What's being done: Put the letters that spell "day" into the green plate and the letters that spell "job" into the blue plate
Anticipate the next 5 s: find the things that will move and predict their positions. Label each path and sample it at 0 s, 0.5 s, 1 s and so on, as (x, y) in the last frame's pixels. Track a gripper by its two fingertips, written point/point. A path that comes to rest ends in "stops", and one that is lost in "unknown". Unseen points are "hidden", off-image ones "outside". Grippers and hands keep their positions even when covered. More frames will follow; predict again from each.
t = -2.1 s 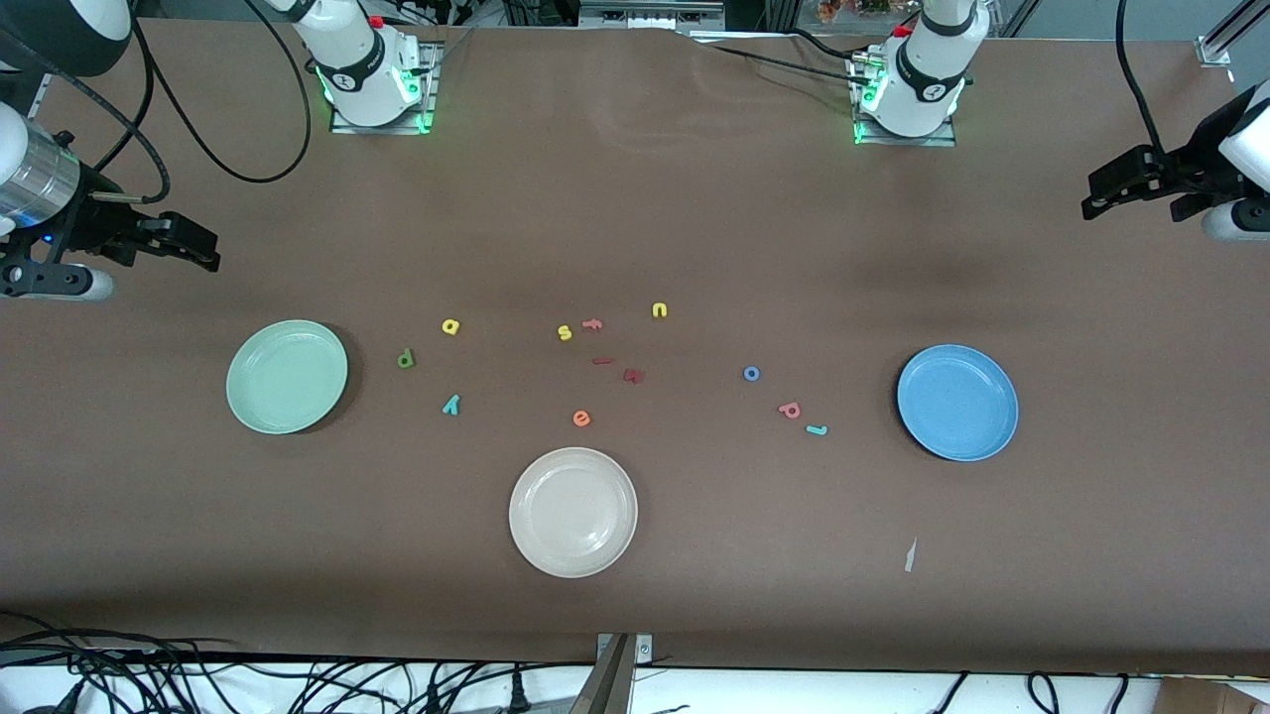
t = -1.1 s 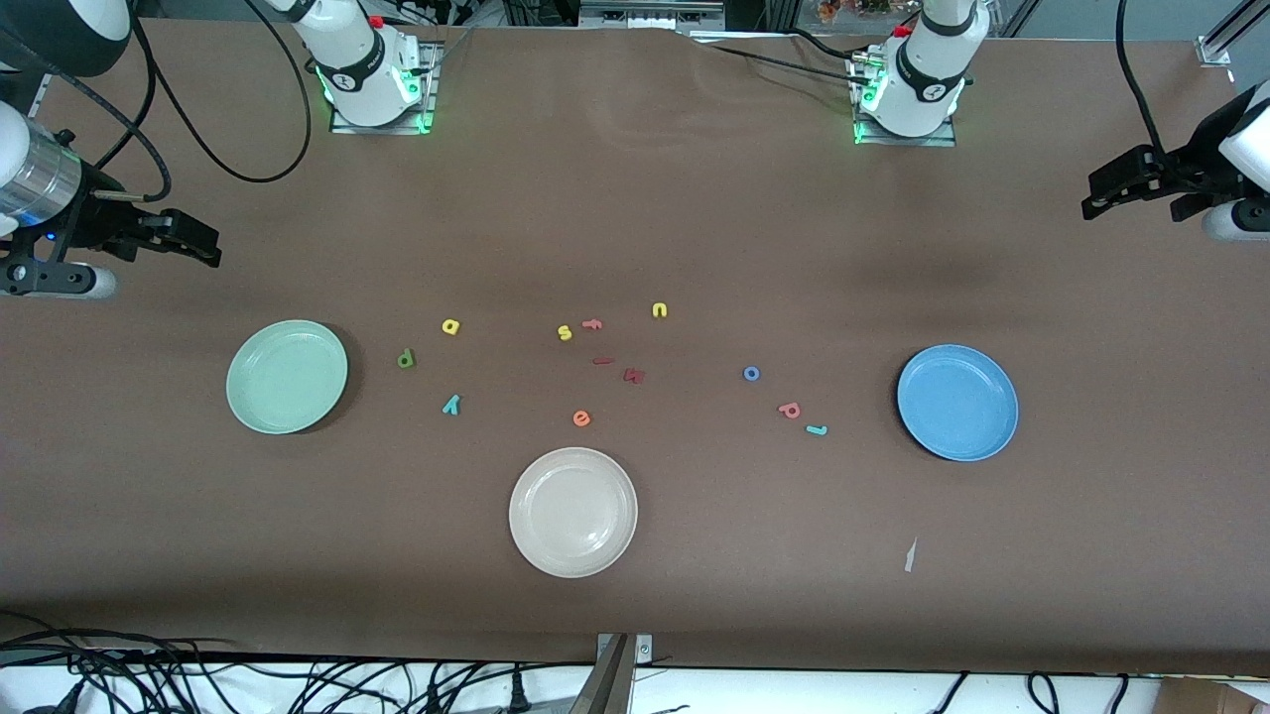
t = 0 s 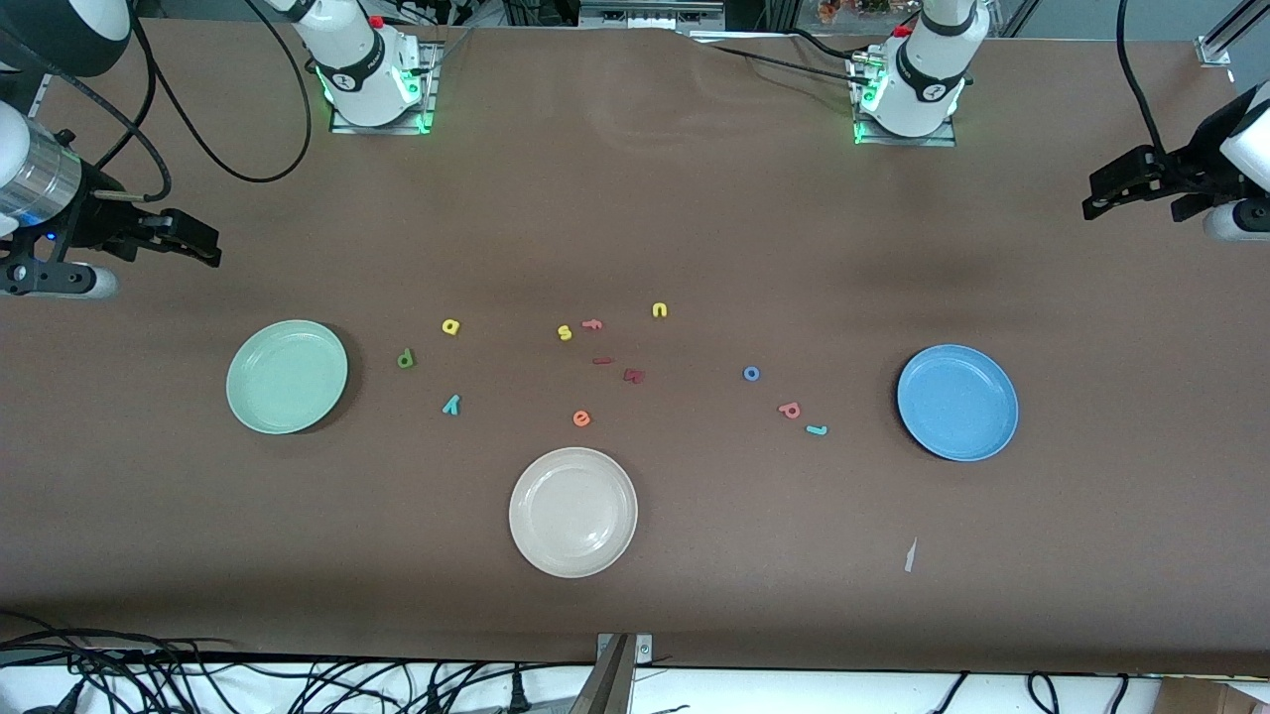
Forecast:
robot's right gripper: (138, 255)/(215, 259) (138, 255)/(215, 259) (138, 255)/(215, 259) (138, 255)/(214, 260) (138, 255)/(213, 260) (138, 254)/(214, 259) (139, 252)/(215, 257) (139, 252)/(215, 257) (140, 250)/(215, 255) (141, 251)/(216, 256) (191, 287)/(262, 288)

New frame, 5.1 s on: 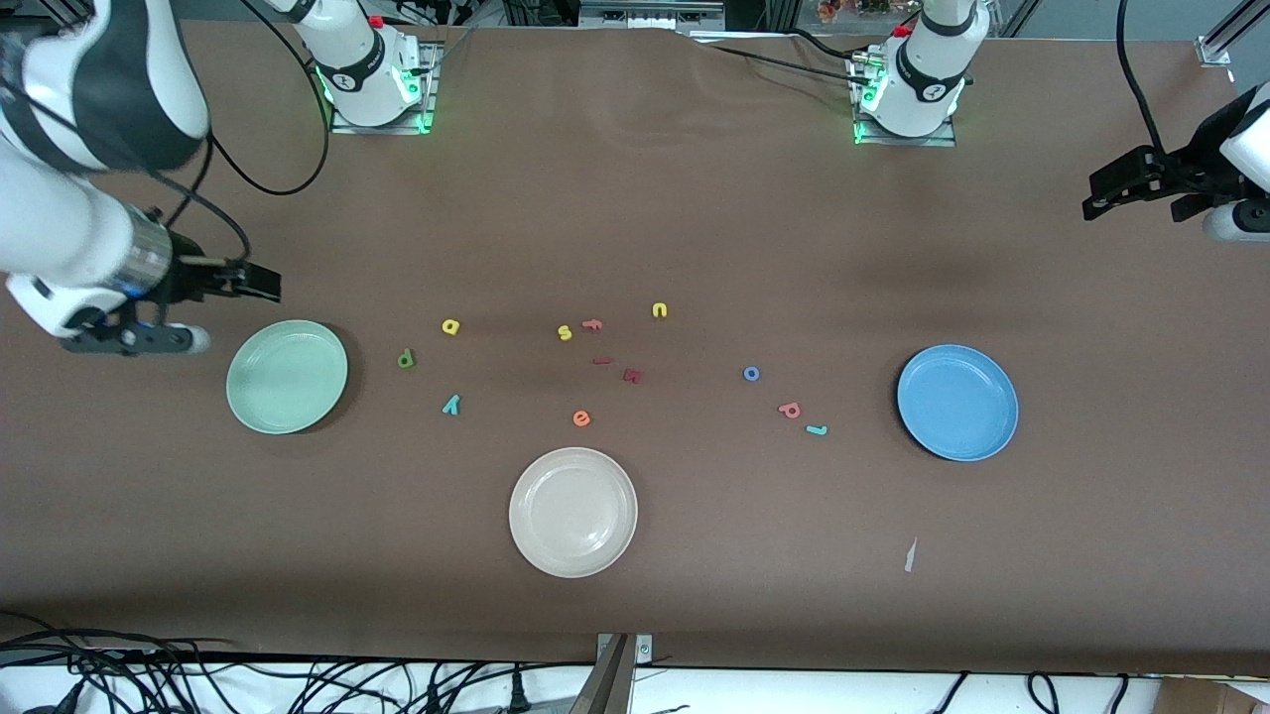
robot's left gripper: (1088, 211)/(1170, 212) (1088, 211)/(1170, 212) (1088, 211)/(1170, 212) (1088, 211)/(1170, 212) (1055, 221)/(1137, 227) (1013, 275)/(1092, 284) (934, 325)/(1006, 339) (840, 353)/(899, 368) (816, 372)/(871, 389) (814, 404)/(862, 418) (804, 413)/(850, 427)
robot's right gripper: (205, 295)/(275, 295) (268, 325)/(332, 322) (343, 365)/(399, 358) (376, 369)/(424, 350) (381, 372)/(424, 350) (387, 370)/(420, 353) (396, 368)/(411, 360) (393, 367)/(407, 360) (346, 368)/(361, 364) (306, 380)/(322, 377) (309, 375)/(361, 373)

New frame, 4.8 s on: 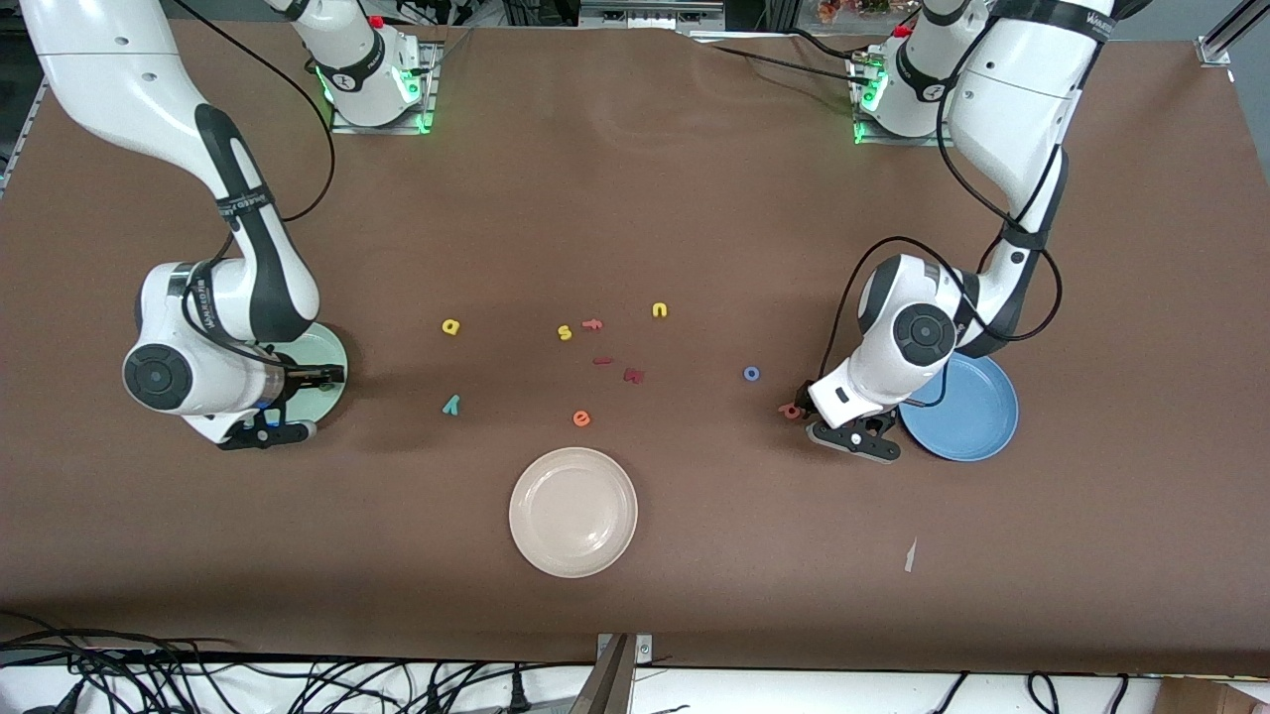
robot's left gripper: (807, 413)/(853, 427) (796, 417)/(839, 431) (801, 423)/(827, 431) (799, 424)/(847, 439) (813, 431)/(858, 446) (807, 426)/(852, 441) (803, 423)/(844, 438) (805, 426)/(835, 437) (813, 430)/(826, 435) (817, 432)/(822, 434) (881, 429)/(888, 431)
robot's right gripper: (294, 381)/(335, 377) (358, 346)/(410, 360) (408, 315)/(452, 338) (421, 310)/(461, 332) (431, 309)/(470, 330) (434, 309)/(473, 328) (429, 313)/(467, 331) (440, 320)/(463, 332) (446, 326)/(459, 332) (410, 336)/(424, 342) (327, 358)/(344, 358)

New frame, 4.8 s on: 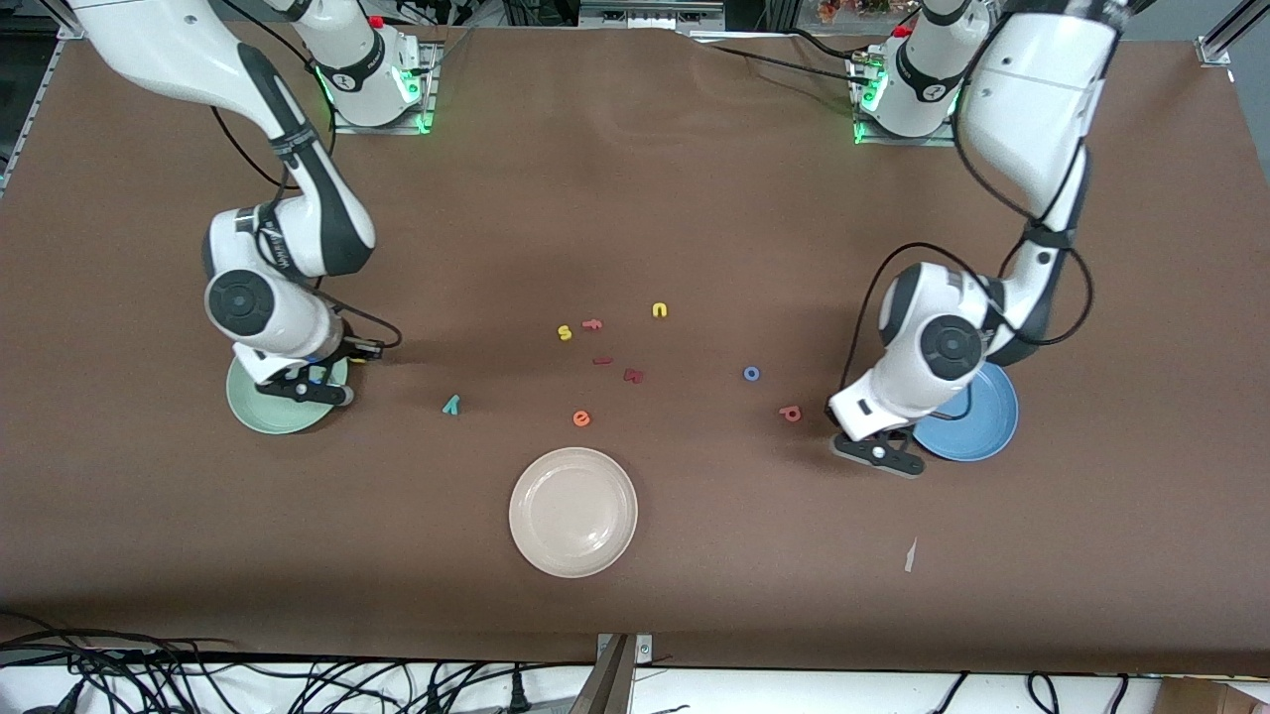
pinkish-red letter b: (790, 413) (790, 413) (790, 413) (790, 413) hidden hidden hidden hidden hidden hidden (923, 411)
robot's left gripper: (849, 431)/(855, 433) (942, 416)/(949, 418) (911, 404)/(948, 418) (799, 385)/(835, 395) (772, 400)/(807, 410) (768, 401)/(802, 411) (778, 407)/(799, 414) (830, 421)/(852, 428) (918, 401)/(940, 408) (899, 390)/(938, 404) (777, 366)/(814, 372)
robot's right gripper: (350, 352)/(366, 355) (297, 371)/(314, 368) (287, 383)/(335, 376) (350, 374)/(403, 383) (390, 393)/(439, 409) (424, 397)/(471, 413) (434, 398)/(469, 411) (442, 404)/(456, 409) (441, 406)/(454, 411) (405, 403)/(420, 406) (322, 388)/(338, 389)

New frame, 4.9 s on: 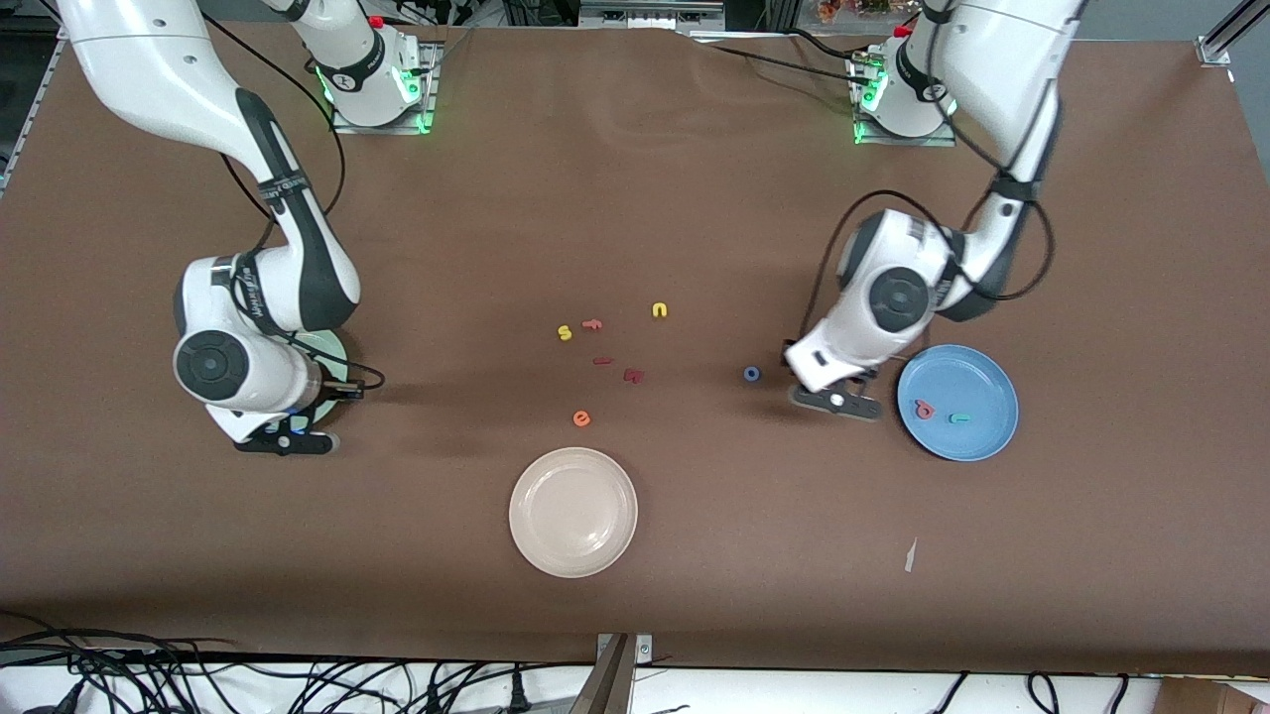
blue letter o: (750, 373) hidden hidden hidden hidden hidden hidden (947, 415) stops
robot's left gripper: (795, 369)/(832, 378) (748, 372)/(784, 377) (735, 374)/(772, 379) (739, 374)/(768, 378) (744, 376)/(766, 378) (750, 377)/(765, 379) (863, 410)/(879, 412) (937, 403)/(968, 411) (944, 377)/(999, 390) (1011, 309)/(1077, 322) (1078, 185)/(1157, 186)
robot's right gripper: (331, 392)/(346, 393) (289, 371)/(305, 370) (285, 370)/(303, 368) (242, 371)/(301, 365) (245, 330)/(309, 318) (238, 301)/(304, 287) (203, 289)/(279, 271) (153, 230)/(233, 218) (130, 223)/(208, 214) (141, 223)/(218, 217) (142, 223)/(219, 218)

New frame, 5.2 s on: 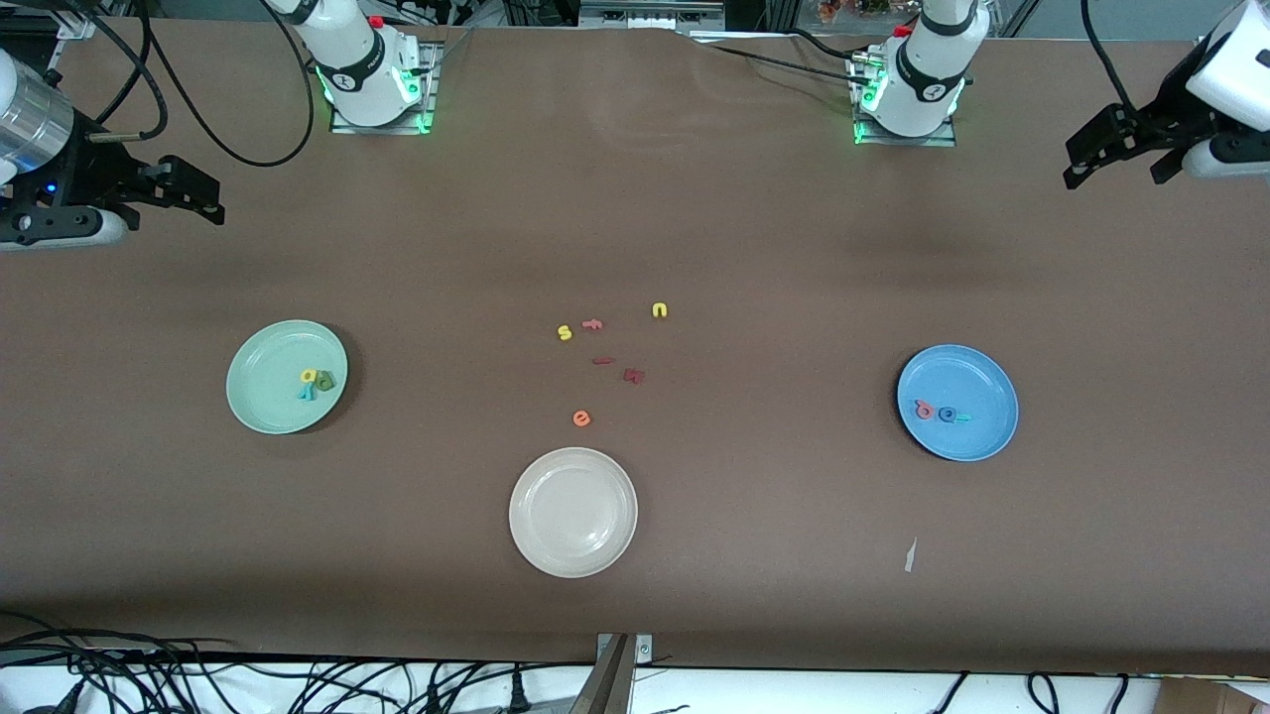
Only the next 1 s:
robot's left gripper: (1070, 181)/(1151, 176) (1058, 228)/(1135, 217) (1049, 222)/(1126, 212)

